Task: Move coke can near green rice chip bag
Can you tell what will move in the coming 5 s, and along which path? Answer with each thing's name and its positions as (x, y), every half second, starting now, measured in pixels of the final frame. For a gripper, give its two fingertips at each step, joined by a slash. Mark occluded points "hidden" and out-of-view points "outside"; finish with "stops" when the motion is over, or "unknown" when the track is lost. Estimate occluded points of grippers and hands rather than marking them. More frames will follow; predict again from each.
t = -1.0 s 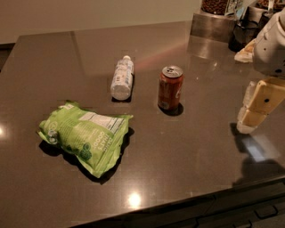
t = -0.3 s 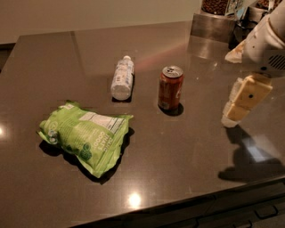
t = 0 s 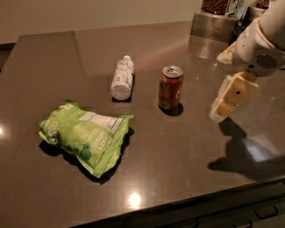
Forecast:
red coke can: (171, 88) (171, 88) (171, 88) (171, 88) (171, 88) (170, 88) (168, 87) (162, 87) (151, 87) (139, 94) (135, 97)
robot gripper: (215, 117)/(219, 58) (197, 109)/(210, 57) (182, 102)/(201, 55) (173, 102)/(193, 57) (167, 104)/(187, 61) (163, 102)/(181, 64) (161, 95)/(175, 66) (156, 90)/(167, 68) (145, 90)/(155, 67) (134, 98)/(144, 73) (130, 102)/(138, 76)

